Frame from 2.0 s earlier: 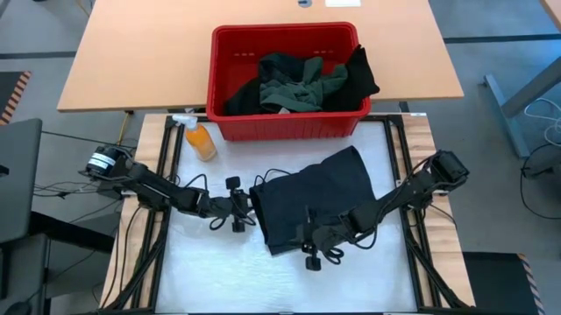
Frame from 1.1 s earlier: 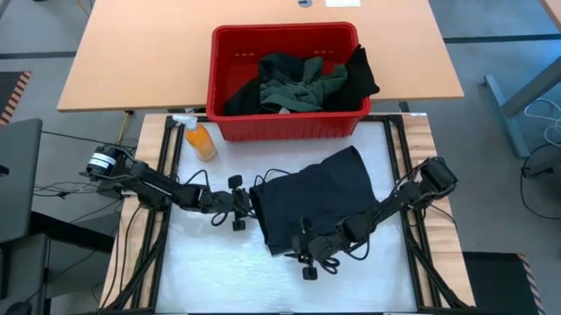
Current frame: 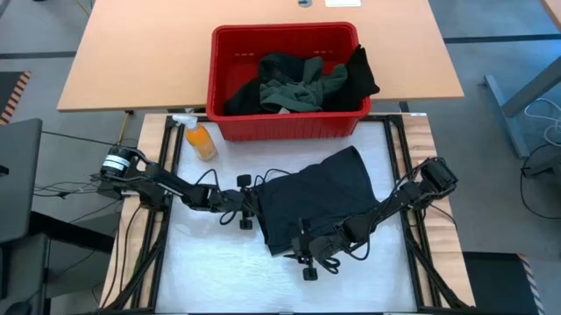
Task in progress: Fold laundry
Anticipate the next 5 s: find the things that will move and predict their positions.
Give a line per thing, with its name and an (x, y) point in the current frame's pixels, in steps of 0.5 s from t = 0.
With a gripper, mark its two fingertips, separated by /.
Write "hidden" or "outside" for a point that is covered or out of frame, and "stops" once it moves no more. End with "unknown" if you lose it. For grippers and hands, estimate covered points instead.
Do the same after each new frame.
left gripper: (265, 202)/(265, 211) (267, 204)/(267, 209) (268, 205)/(268, 207) (267, 205)/(267, 207) (266, 205)/(266, 208) (265, 206)/(265, 209) (265, 207)/(265, 210) (266, 207)/(266, 209) (266, 207)/(266, 209) (264, 210)/(264, 213) (260, 213)/(260, 216)
right gripper: (283, 256)/(284, 243) (283, 255)/(284, 243) (279, 246)/(279, 235) (276, 246)/(275, 236) (279, 244)/(279, 237) (287, 243)/(287, 240) (292, 249)/(293, 243) (289, 259)/(291, 245) (282, 257)/(284, 243) (277, 266)/(280, 250) (280, 261)/(283, 253)

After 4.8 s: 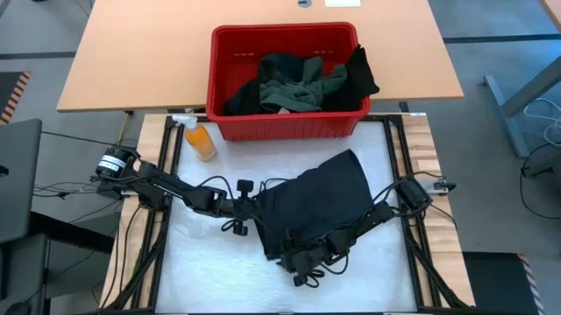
dark navy shorts: (312, 205) (315, 194) (327, 199) (328, 199) (329, 198) (330, 198) (330, 197) (330, 196) (330, 193) (330, 192) (313, 200)
left gripper: (262, 212)/(262, 214) (258, 216)/(257, 220) (269, 228)/(267, 236) (276, 232)/(276, 240) (284, 235)/(284, 244) (291, 239)/(292, 249) (288, 237)/(291, 250) (288, 235)/(292, 250) (293, 232)/(296, 245) (292, 232)/(294, 237) (269, 234)/(271, 237)
right gripper: (276, 263)/(280, 254) (286, 256)/(288, 253) (309, 255)/(309, 251) (309, 253)/(309, 250) (308, 252)/(308, 248) (308, 250)/(308, 247) (308, 249)/(308, 246) (306, 246)/(306, 243) (302, 240)/(302, 236) (302, 240)/(302, 235) (312, 231)/(313, 220)

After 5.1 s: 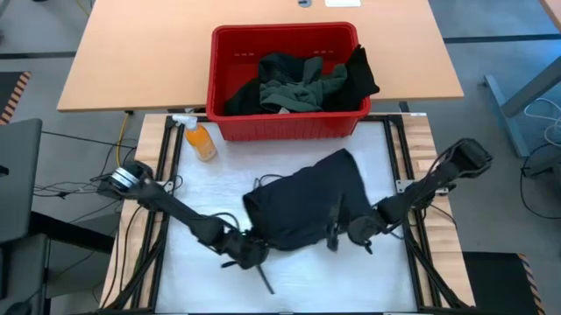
dark navy shorts: (309, 201) (293, 196) (293, 189) (297, 185) (296, 183) (293, 182) (284, 179) (279, 178) (279, 178) (280, 180) (280, 173)
left gripper: (264, 234)/(266, 237) (255, 213)/(256, 215) (263, 184)/(263, 186) (266, 168)/(266, 171) (266, 164)/(266, 167) (264, 162)/(264, 165) (257, 155)/(257, 158) (253, 151)/(253, 154) stops
right gripper: (315, 228)/(316, 216) (312, 216)/(316, 204) (320, 230)/(320, 221) (306, 240)/(307, 233) (302, 232)/(305, 222) (304, 223)/(309, 212) (309, 220)/(313, 210) (307, 218)/(313, 207) (303, 207)/(310, 196) (307, 196)/(310, 191) (313, 178)/(315, 175)

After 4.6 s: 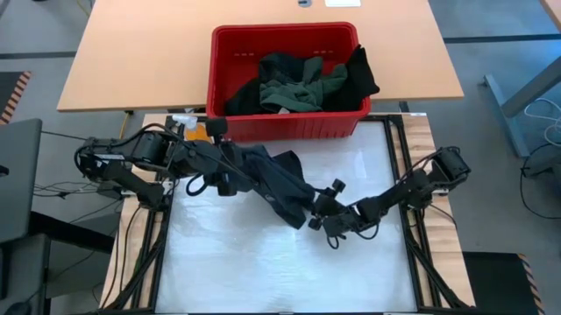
dark navy shorts: (280, 180) (280, 171) (280, 162) (280, 152) (277, 182) (273, 212) (269, 235) (264, 239) (268, 236) (285, 211) (301, 202)
left gripper: (255, 156)/(255, 158) (253, 150)/(253, 152) (250, 143)/(250, 146) (248, 137)/(248, 140) (239, 183)/(239, 185) (229, 228)/(230, 230) (223, 263)/(224, 266) (223, 274)/(224, 276) (228, 271)/(229, 274) (248, 246)/(249, 248) (264, 237)/(265, 240)
right gripper: (308, 194)/(310, 191) (314, 174)/(316, 171) (321, 155)/(323, 152) (327, 135)/(329, 132) (327, 170)/(328, 167) (328, 206)/(328, 203) (322, 232)/(322, 227) (300, 232)/(301, 223) (288, 236)/(288, 229) (305, 218)/(304, 214) (323, 220)/(322, 212)

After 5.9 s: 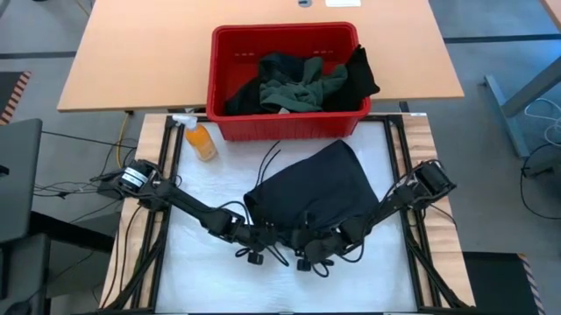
dark navy shorts: (313, 195) (313, 195) (314, 195) (316, 194) (318, 211) (320, 230) (324, 233) (318, 230) (318, 220) (323, 205) (324, 200)
left gripper: (279, 235)/(280, 238) (279, 235)/(280, 238) (279, 235)/(279, 240) (280, 235)/(278, 242) (279, 225)/(275, 235) (299, 222)/(294, 232) (305, 228)/(301, 238) (298, 228)/(293, 238) (288, 223)/(285, 230) (278, 214)/(278, 218) (277, 212)/(277, 214)
right gripper: (286, 242)/(287, 231) (281, 245)/(282, 233) (283, 242)/(284, 234) (287, 238)/(288, 234) (305, 259)/(305, 255) (332, 280)/(332, 276) (349, 277)/(349, 274) (352, 262)/(352, 258) (350, 239)/(350, 236) (344, 213)/(343, 209) (348, 198)/(346, 192)

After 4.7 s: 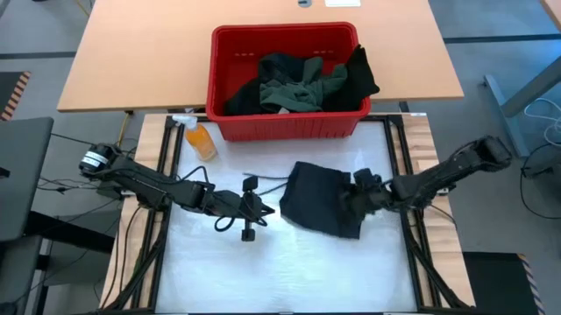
dark navy shorts: (324, 199) (324, 200) (324, 200) (329, 199) (334, 198) (336, 197) (338, 195) (340, 192) (342, 188) (344, 185) (346, 184)
left gripper: (274, 210)/(274, 213) (279, 213)/(279, 216) (297, 206)/(297, 214) (305, 204)/(305, 212) (306, 206)/(306, 210) (307, 206)/(307, 209) (310, 202)/(310, 205) (317, 193)/(317, 195) (324, 183)/(324, 186) (326, 171)/(326, 174) (324, 161)/(324, 165)
right gripper: (342, 202)/(341, 199) (352, 196)/(350, 188) (344, 205)/(341, 197) (344, 208)/(341, 202) (349, 204)/(347, 198) (350, 196)/(348, 190) (351, 192)/(350, 188) (349, 196)/(348, 193) (347, 201)/(345, 198) (348, 201)/(346, 197) (352, 198)/(351, 192)

